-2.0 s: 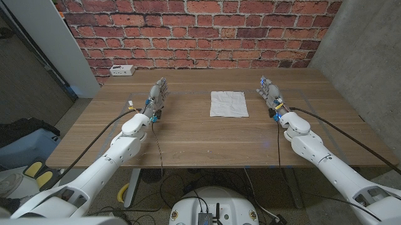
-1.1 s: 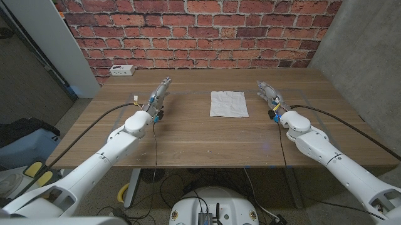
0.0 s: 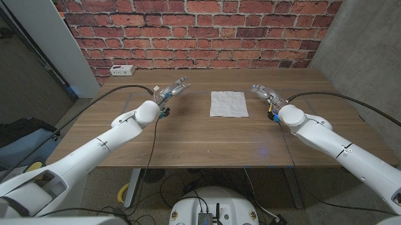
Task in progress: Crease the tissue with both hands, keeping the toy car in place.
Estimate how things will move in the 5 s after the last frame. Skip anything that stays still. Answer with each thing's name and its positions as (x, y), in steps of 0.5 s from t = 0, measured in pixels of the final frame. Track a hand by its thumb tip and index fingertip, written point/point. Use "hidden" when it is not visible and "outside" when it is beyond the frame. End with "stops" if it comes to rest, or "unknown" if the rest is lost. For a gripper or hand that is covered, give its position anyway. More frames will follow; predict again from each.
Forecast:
left robot hand: (190, 84)/(186, 78) (196, 90)/(193, 82) (200, 94)/(198, 87) (203, 99)/(202, 91) (205, 103)/(205, 95) (205, 106)/(207, 98) (205, 110)/(209, 101) (206, 112)/(211, 103) (208, 114)/(213, 106) (209, 116)/(214, 108) (209, 116)/(214, 109)
right robot hand: (251, 90)/(253, 86) (247, 94)/(250, 89) (246, 98)/(248, 93) (246, 102)/(247, 96) (245, 106)/(245, 100) (245, 109)/(245, 102) (245, 110)/(244, 103) (245, 110)/(244, 103) (245, 110)/(244, 103) (245, 111)/(242, 103) (244, 113)/(241, 106)

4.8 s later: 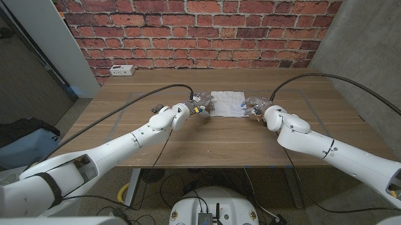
left robot hand: (209, 116)/(214, 109) (209, 116)/(214, 109) (211, 116)/(215, 109) (212, 115)/(217, 108) (214, 115)/(220, 107) (216, 117)/(221, 108) (216, 116)/(221, 108) (216, 112)/(219, 106) (216, 108)/(218, 104) stops
right robot hand: (244, 112)/(241, 105) (244, 115)/(241, 108) (244, 114)/(242, 108) (244, 113)/(242, 108) (244, 112)/(243, 109) (244, 108)/(242, 106) (243, 105)/(242, 102) (244, 103)/(243, 101) (245, 103)/(244, 100) (249, 105)/(248, 102) (252, 107)/(251, 103)

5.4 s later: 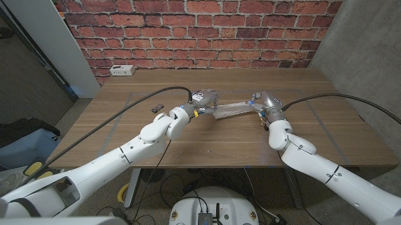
white tissue: (232, 110) (231, 109) (229, 108) (228, 105) (226, 103) (224, 100) (221, 99) (219, 99) stops
left robot hand: (216, 109)/(216, 106) (213, 108)/(214, 105) (210, 106)/(211, 103) (209, 104)/(210, 101) (207, 102)/(208, 99) (205, 101)/(206, 97) (204, 100)/(203, 95) (203, 98)/(201, 94) (204, 97)/(200, 93) (206, 96)/(201, 92) (208, 97)/(201, 84)
right robot hand: (251, 106)/(249, 103) (249, 104)/(247, 101) (247, 103)/(245, 99) (244, 101)/(242, 97) (241, 97)/(239, 94) (237, 94)/(236, 91) (233, 92)/(232, 83) (232, 90)/(233, 80) (234, 89)/(235, 82) (233, 93)/(231, 89) (229, 98)/(226, 95)

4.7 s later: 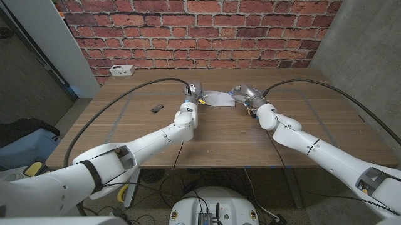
white tissue: (217, 98) (215, 97) (211, 95) (210, 96) (209, 98) stops
left robot hand: (207, 96)/(202, 91) (208, 98)/(201, 80) (207, 98)/(198, 72) (204, 95)/(196, 70) (201, 93)/(192, 74) (198, 92)/(192, 81) (197, 94)/(197, 89) (197, 97)/(200, 93) (197, 98)/(199, 94) (198, 98)/(199, 94) (199, 100)/(199, 94)
right robot hand: (231, 96)/(229, 92) (228, 100)/(225, 97) (226, 102)/(223, 98) (225, 102)/(222, 98) (224, 102)/(221, 97) (220, 102)/(218, 97) (216, 102)/(214, 98) (214, 103)/(212, 98) (213, 103)/(211, 98) stops

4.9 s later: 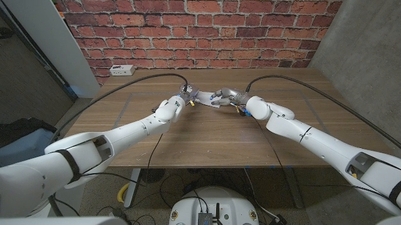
white tissue: (206, 99) (209, 100) (212, 102) (216, 101) (218, 101) (219, 102) (221, 102) (223, 102) (224, 103) stops
left robot hand: (199, 100)/(199, 94) (200, 103)/(202, 91) (204, 101)/(207, 88) (211, 99)/(212, 86) (215, 99)/(218, 90) (217, 99)/(222, 92) (218, 99)/(222, 94) (222, 98)/(224, 93) (227, 98)/(228, 92) (233, 97)/(232, 90) (235, 98)/(235, 92)
right robot hand: (211, 103)/(210, 98) (209, 104)/(208, 100) (209, 107)/(208, 103) (212, 108)/(211, 105) (213, 109)/(211, 105) (214, 109)/(213, 104) (214, 109)/(213, 103) (222, 105)/(222, 97) (237, 97)/(237, 88) (251, 90)/(253, 80) (255, 87)/(258, 77)

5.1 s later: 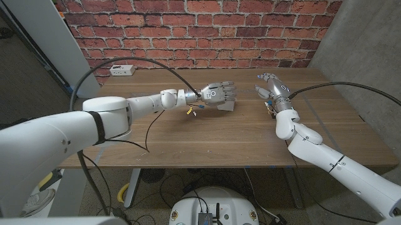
left robot hand: (235, 99)/(236, 93) (231, 94)/(234, 84) (227, 89)/(232, 76) (230, 94)/(230, 80) (227, 106)/(231, 96) (228, 108)/(231, 98) (229, 110)/(232, 100) (230, 111)/(233, 102) (230, 100)/(230, 90) (221, 92)/(220, 82) (212, 83)/(211, 75)
right robot hand: (256, 87)/(258, 76) (253, 86)/(256, 76) (251, 86)/(253, 76) (251, 86)/(252, 76) (249, 86)/(251, 76) (249, 86)/(251, 76) (249, 86)/(250, 76) (248, 86)/(250, 76) (247, 86)/(249, 76) (246, 84)/(248, 75) (244, 81)/(248, 74)

